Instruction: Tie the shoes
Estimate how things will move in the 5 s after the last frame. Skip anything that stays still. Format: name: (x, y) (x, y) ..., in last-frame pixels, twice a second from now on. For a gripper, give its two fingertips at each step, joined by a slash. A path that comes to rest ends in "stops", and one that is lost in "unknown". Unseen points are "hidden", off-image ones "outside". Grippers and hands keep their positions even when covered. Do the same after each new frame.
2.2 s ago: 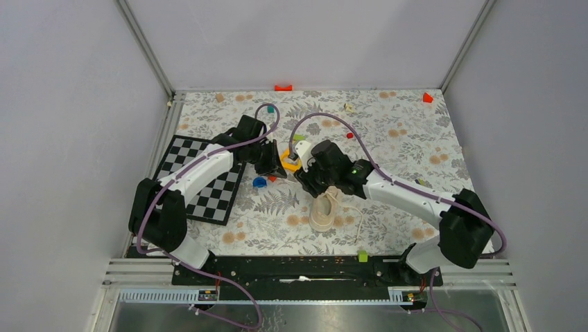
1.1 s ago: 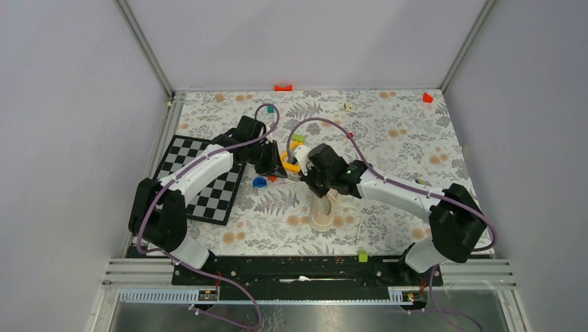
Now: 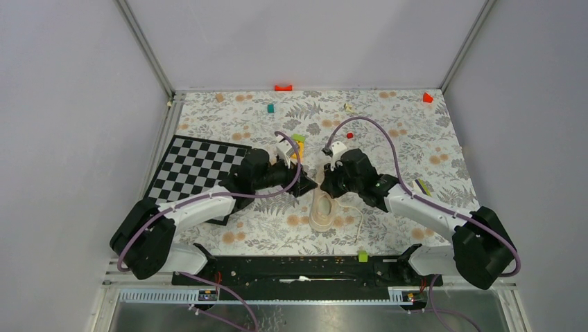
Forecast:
robot's left gripper: (306, 174)/(317, 184) (304, 174)/(310, 192) (308, 172)/(313, 190) (315, 170)/(319, 186) (320, 182)/(320, 183) (319, 187)/(319, 187) (320, 185)/(320, 185) (320, 186)/(320, 186) (320, 186)/(320, 187) (325, 180)/(325, 180) (328, 180)/(328, 180)
robot's right gripper: (322, 186)/(322, 186) (322, 184)/(322, 184) (321, 186)/(321, 186) (321, 185)/(321, 185) (322, 183)/(322, 183) (322, 185)/(325, 184) (322, 184)/(326, 182) (320, 184)/(324, 182) (319, 185)/(326, 181) (324, 178)/(330, 174) (327, 179)/(331, 177)

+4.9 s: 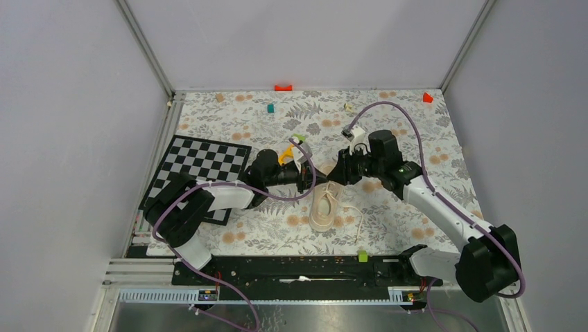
robot's left gripper: (329, 178)/(329, 179) (327, 182)/(327, 182) (326, 184)/(326, 184) (326, 185)/(326, 185) (325, 184)/(325, 184) (323, 181)/(323, 182) (323, 182)/(323, 182) (323, 182)/(323, 182) (322, 180)/(322, 180) (316, 178)/(320, 191) (309, 169)/(315, 180)

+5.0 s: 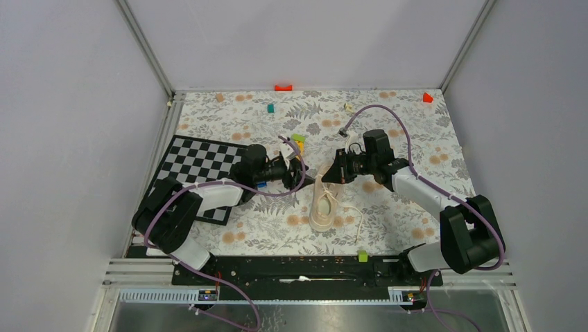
robot's left gripper: (309, 168)/(315, 180) (315, 179)/(315, 179) (321, 184)/(321, 185) (322, 187)/(322, 187) (324, 187)/(324, 188) (324, 187)/(326, 190) (326, 185)/(327, 189) (326, 187)/(328, 190) (328, 188)/(328, 188) stops
robot's right gripper: (322, 179)/(322, 179) (322, 179)/(322, 179) (322, 179)/(322, 179) (322, 180)/(322, 180) (322, 180)/(322, 180) (322, 180)/(322, 180) (322, 179)/(322, 179) (322, 179)/(322, 179) (322, 179)/(322, 179) (324, 177)/(335, 172) (365, 193)/(377, 196)

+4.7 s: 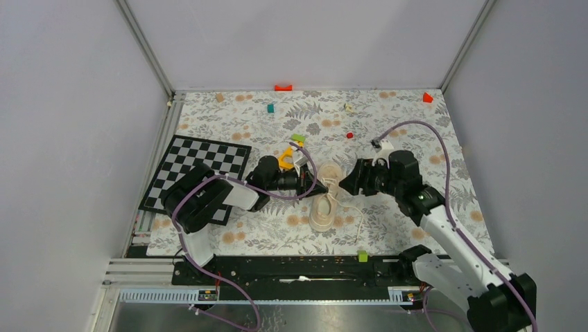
cream shoelace: (344, 206) (342, 205) (342, 205) (338, 199) (332, 189) (331, 188) (331, 191) (332, 198) (333, 203) stops
robot's right gripper: (340, 183)/(352, 181) (373, 215)/(384, 221) (357, 223)/(371, 230) (363, 218)/(363, 218) (343, 167)/(343, 167) (328, 169)/(328, 169) (331, 180)/(331, 180) (332, 192)/(332, 192) (336, 210)/(336, 210) (337, 219)/(337, 219) (337, 220)/(337, 220)

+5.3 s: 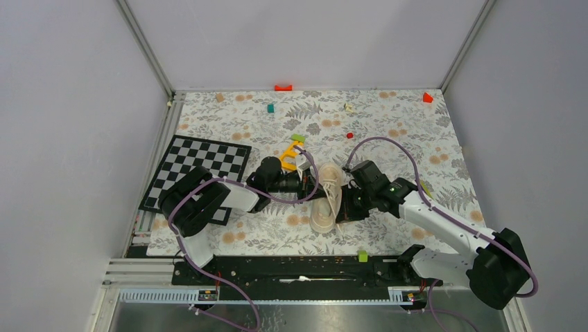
robot's right gripper: (337, 221)/(337, 221) (340, 227)/(340, 227) (342, 230)/(342, 230) (339, 224)/(339, 224) (337, 221)/(337, 221) (340, 229)/(340, 229) (339, 209)/(347, 207) (334, 191)/(340, 190) (331, 195)/(337, 194) (329, 197)/(334, 195) (329, 195)/(329, 195)

